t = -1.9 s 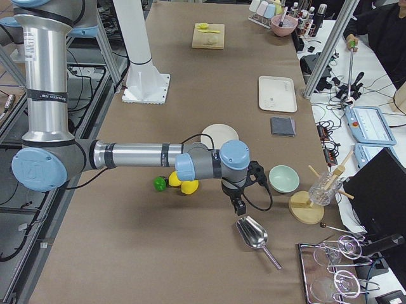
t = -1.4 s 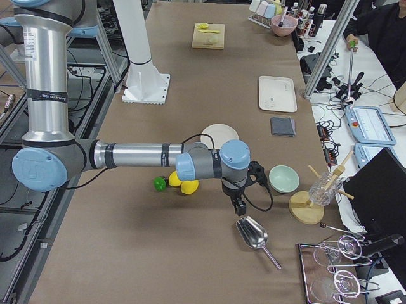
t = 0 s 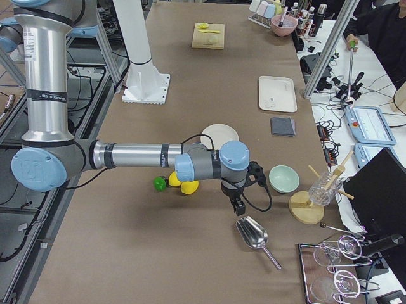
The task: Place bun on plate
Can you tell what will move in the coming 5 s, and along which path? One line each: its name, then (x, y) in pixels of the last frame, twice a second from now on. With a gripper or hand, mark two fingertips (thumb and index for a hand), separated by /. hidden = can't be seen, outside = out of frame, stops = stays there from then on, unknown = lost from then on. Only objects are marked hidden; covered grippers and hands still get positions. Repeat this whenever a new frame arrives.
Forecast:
round cream plate: (219, 138) (219, 138) (219, 138) (219, 138) (219, 138) (219, 138) (219, 138) (219, 138) (222, 126) (225, 107) (221, 95)
right gripper: (240, 215)/(239, 212) (238, 214)/(237, 212) (236, 214)/(235, 211) (236, 205)/(235, 202) (235, 192)/(233, 190) (232, 180)/(231, 177) (229, 167)/(228, 164) (228, 161)/(227, 157) (228, 146)/(227, 143) (229, 124)/(229, 121) (223, 110)/(223, 107)
left gripper: outside outside outside outside outside outside outside (230, 8)/(230, 6) (230, 8)/(230, 6) (232, 9)/(232, 7) (230, 20)/(230, 17)

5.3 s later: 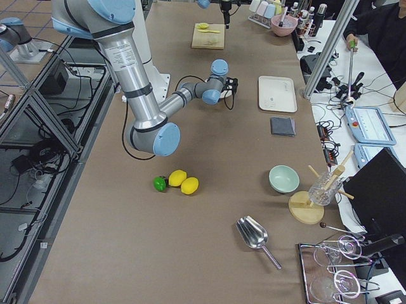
pale bun: (213, 39) (213, 39) (213, 39) (214, 40) (217, 41) (225, 52) (220, 69) (216, 81) (215, 86) stops
right gripper: (217, 103)/(216, 100) (215, 104)/(215, 100) (215, 104)/(214, 101) (217, 104)/(216, 101) (220, 105)/(219, 102) (227, 116)/(227, 114) (231, 136)/(231, 134) (233, 152)/(233, 149) (233, 161)/(232, 159) (233, 166)/(232, 163) (235, 171)/(234, 169)
left gripper: (227, 29)/(227, 27) (220, 36)/(220, 33) (215, 41)/(215, 38) (216, 42)/(216, 39) (218, 44)/(218, 40) (226, 53)/(226, 50) (221, 71)/(221, 67) (217, 83)/(217, 79) (215, 88)/(215, 84) (214, 91)/(214, 87) (218, 80)/(218, 76)
human hand: (356, 44)/(351, 49) (357, 39)/(352, 43) (359, 36)/(353, 39) (359, 36)/(354, 40) (360, 37)/(354, 41) (360, 38)/(354, 42) (359, 40)/(353, 45) stops

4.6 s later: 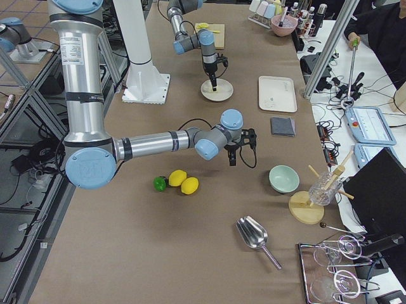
right gripper: (233, 166)/(232, 163) (236, 174)/(235, 171) (238, 182)/(237, 179) (242, 195)/(240, 192) (242, 201)/(240, 199) (240, 205)/(239, 203) (238, 207)/(237, 204) (236, 209)/(235, 206) (235, 210)/(234, 208) stops
left gripper: (214, 91)/(214, 87) (220, 75)/(220, 71) (225, 59)/(225, 55) (230, 35)/(230, 32) outside outside outside outside outside outside outside

